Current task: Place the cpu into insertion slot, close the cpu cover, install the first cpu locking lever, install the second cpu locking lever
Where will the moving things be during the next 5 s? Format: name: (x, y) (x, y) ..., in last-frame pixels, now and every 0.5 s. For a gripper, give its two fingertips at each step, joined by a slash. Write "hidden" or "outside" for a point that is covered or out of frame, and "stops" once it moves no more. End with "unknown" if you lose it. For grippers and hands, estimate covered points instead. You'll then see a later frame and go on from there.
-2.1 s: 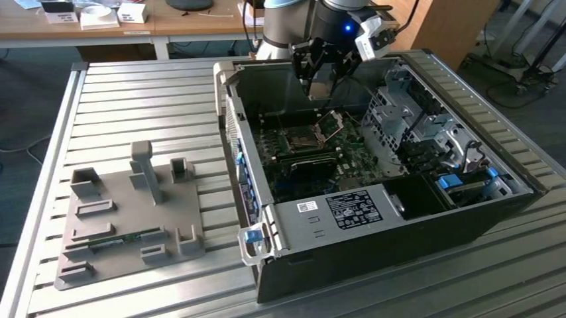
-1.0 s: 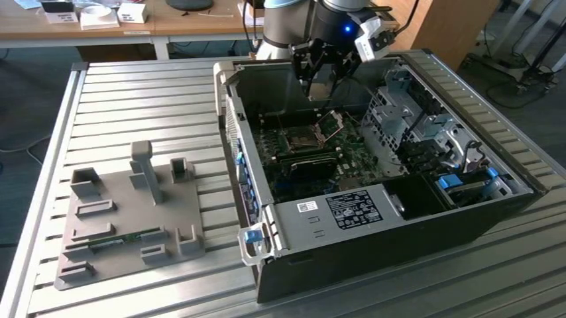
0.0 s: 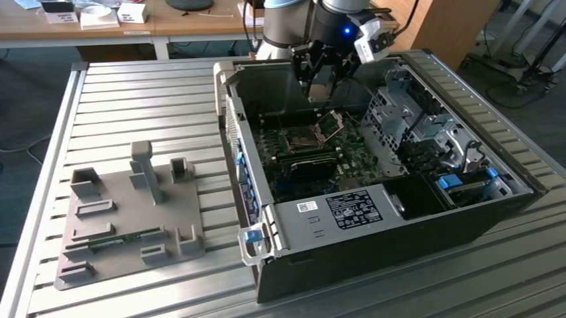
square silver CPU: (319, 93) (319, 93) (319, 93) (318, 95) (318, 95) (318, 96) (317, 98) (317, 100) (316, 102) stops
gripper: (328, 93)/(308, 95) (328, 93)/(307, 96) (328, 94)/(307, 96) (328, 95)/(307, 97) (328, 95)/(307, 97) (327, 96)/(307, 98) (327, 98)/(307, 100) (326, 100)/(306, 102) (326, 102)/(306, 104) stops

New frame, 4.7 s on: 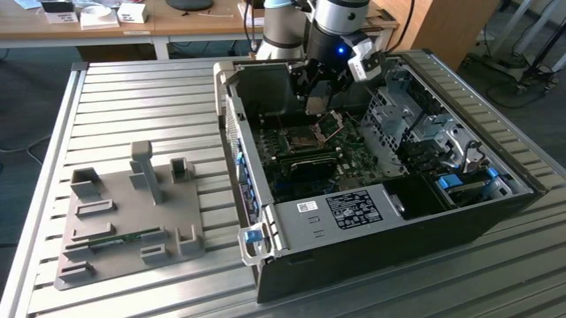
square silver CPU: (316, 105) (315, 106) (314, 108) (313, 110) (312, 112) stops
gripper: (325, 105)/(305, 108) (325, 105)/(305, 108) (323, 106)/(304, 109) (322, 109)/(303, 112) (321, 111)/(302, 113) (321, 112)/(302, 115) stops

